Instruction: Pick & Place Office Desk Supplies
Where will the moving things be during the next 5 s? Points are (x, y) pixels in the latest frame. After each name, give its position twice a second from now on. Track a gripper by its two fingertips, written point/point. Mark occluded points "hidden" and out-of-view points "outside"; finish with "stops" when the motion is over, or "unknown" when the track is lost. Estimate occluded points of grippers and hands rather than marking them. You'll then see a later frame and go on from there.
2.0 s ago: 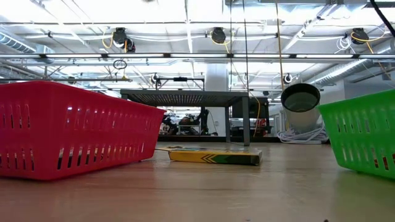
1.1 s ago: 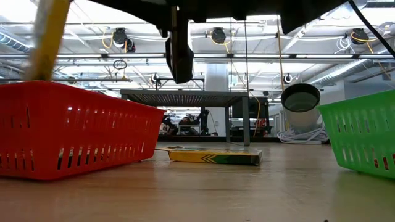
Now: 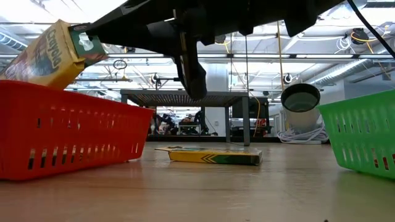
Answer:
long yellow Crayola box: (44, 65) (47, 73) (52, 75) (57, 77) (54, 76) (54, 76) (56, 78) (61, 86) (67, 94) (71, 99) (71, 99)
robot's left gripper: outside outside outside outside outside outside outside (104, 70)/(91, 48) (97, 39)/(78, 7) (53, 80)/(35, 58) (42, 96)/(26, 81)
robot's right gripper: (97, 33)/(97, 33) (104, 55)/(104, 55) (104, 54)/(105, 55) (105, 56)/(112, 69) (105, 12)/(111, 25) outside outside outside stops

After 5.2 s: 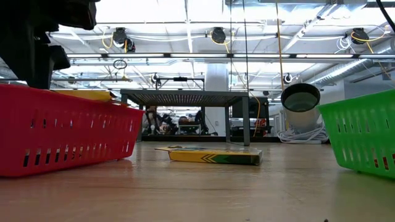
long yellow Crayola box: (71, 99) (72, 100) (90, 107) stops
yellow and green crayon box: (213, 155) (213, 155) (213, 155) (213, 155) (213, 155) (213, 155) (213, 155) (213, 155) (213, 155) (216, 156) (226, 136)
robot's left gripper: (44, 97)/(28, 82) (30, 109)/(12, 96) (31, 80)/(7, 46) (85, 35)/outside (151, 71)/(153, 50) (160, 88)/(169, 70) (199, 123)/(213, 104) (199, 129)/(216, 115) (166, 134)/(186, 126) (167, 145)/(189, 136) (181, 166)/(204, 156)

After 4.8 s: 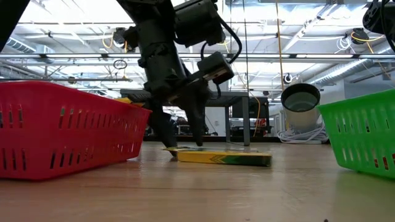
red plastic basket: (65, 128) (65, 128) (65, 128) (65, 128) (65, 128) (65, 128) (65, 128) (67, 128) (73, 129) (79, 129) (72, 129)
green plastic basket: (368, 134) (374, 133) (380, 133) (386, 132) stops
long yellow Crayola box: (90, 107) (90, 107) (90, 107) (90, 107) (90, 107) (90, 107) (90, 107) (91, 106) (96, 105) (102, 104) (91, 107)
yellow and green crayon box: (222, 157) (232, 105) (243, 53) (254, 1) (186, 19) (128, 28) (103, 44) (95, 66) (94, 76) (93, 85) (67, 74)
robot's left gripper: (177, 159)/(200, 149) (199, 161)/(201, 160) (252, 125)/(252, 124) outside outside (122, 8)/(122, 8) (93, 13)/(93, 13) (90, 47)/(90, 47) (85, 64)/(85, 64) (64, 94)/(62, 94) (66, 57)/(41, 50)

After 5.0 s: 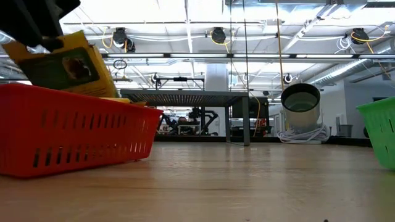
yellow and green crayon box: (67, 74) (75, 93) stops
robot's left gripper: (66, 57)/(41, 50) (70, 57)/(29, 40) (98, 52)/(69, 27) (103, 44)/(91, 24) (86, 23)/(80, 4) (69, 39)/(69, 29) (63, 60)/(62, 55) (28, 102)/(24, 101) (8, 120)/outside outside outside

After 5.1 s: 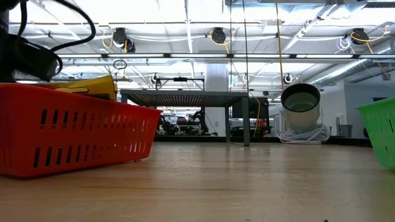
robot's left gripper: outside outside outside outside outside outside outside (29, 105)/(29, 105) (103, 35)/(103, 34) outside outside

